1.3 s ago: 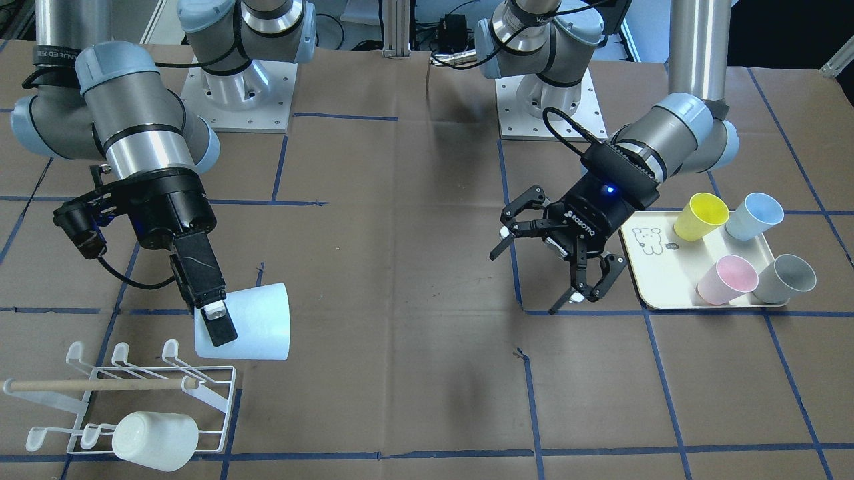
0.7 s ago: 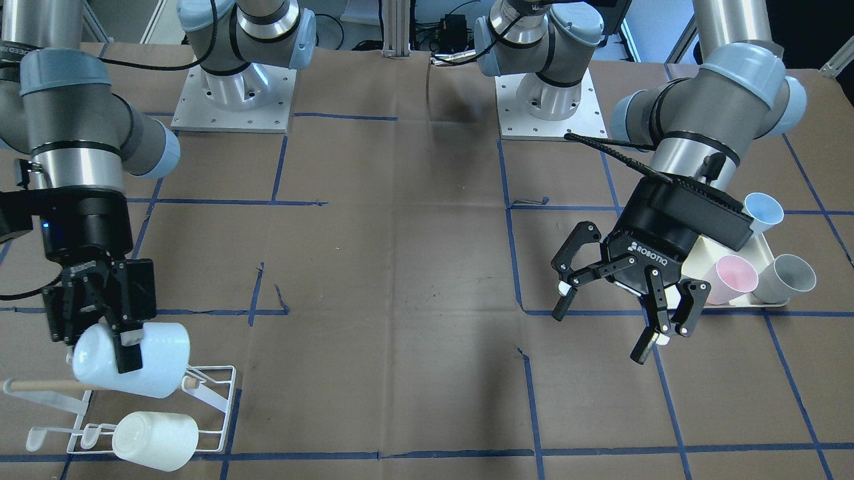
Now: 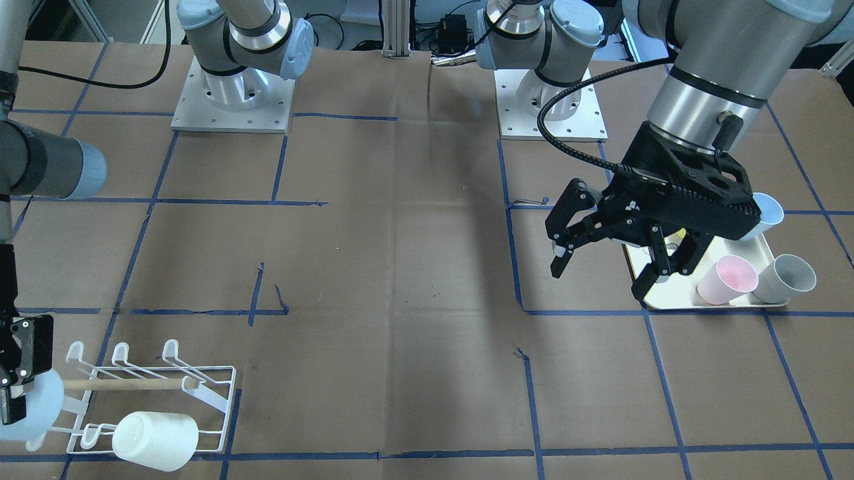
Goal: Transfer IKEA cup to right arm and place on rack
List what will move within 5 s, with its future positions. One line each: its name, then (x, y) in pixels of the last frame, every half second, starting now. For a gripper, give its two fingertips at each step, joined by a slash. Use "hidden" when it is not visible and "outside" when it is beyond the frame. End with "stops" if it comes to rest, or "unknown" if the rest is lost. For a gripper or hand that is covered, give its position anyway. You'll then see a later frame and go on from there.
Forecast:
pale blue cup: (23, 405) (15, 420) (8, 434) (3, 446) (13, 442) (24, 438) (29, 437) (37, 439) (49, 442) (61, 444) (61, 443)
robot's left gripper: (633, 297)/(559, 277) (626, 201)/(560, 192) (617, 186)/(556, 183) (619, 188)/(558, 187) (620, 190)/(559, 190) stops
robot's right gripper: (13, 420)/outside outside outside outside (20, 457)/outside (25, 456)/outside (28, 455)/outside (38, 448)/outside (42, 444)/outside (22, 432)/outside (46, 407)/outside

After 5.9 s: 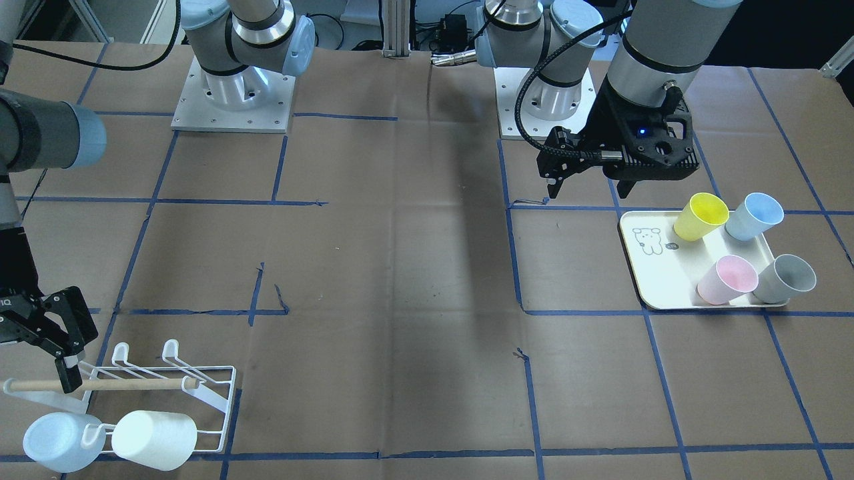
robot's right gripper: (70, 391)/outside (115, 356)/(35, 368) (124, 347)/(46, 359) (124, 347)/(46, 359) (154, 322)/(80, 332) (167, 306)/(95, 316) (185, 270)/(117, 279) (213, 244)/(147, 255) (243, 205)/(179, 216) (247, 181)/(182, 191) (255, 169)/(190, 174)

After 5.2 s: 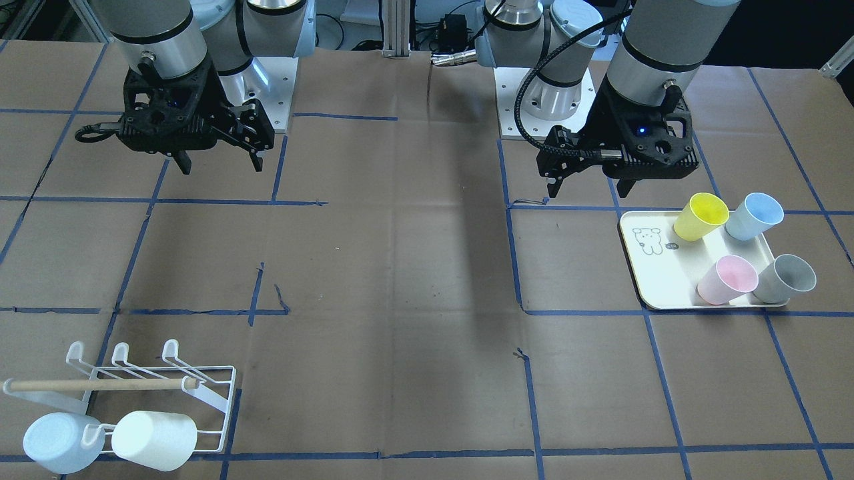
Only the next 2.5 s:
robot's right gripper: (257, 167)/(192, 170) (262, 166)/(197, 168) (253, 168)/(188, 169) (241, 170)/(178, 170) (272, 159)/(209, 162) (274, 158)/(211, 162)

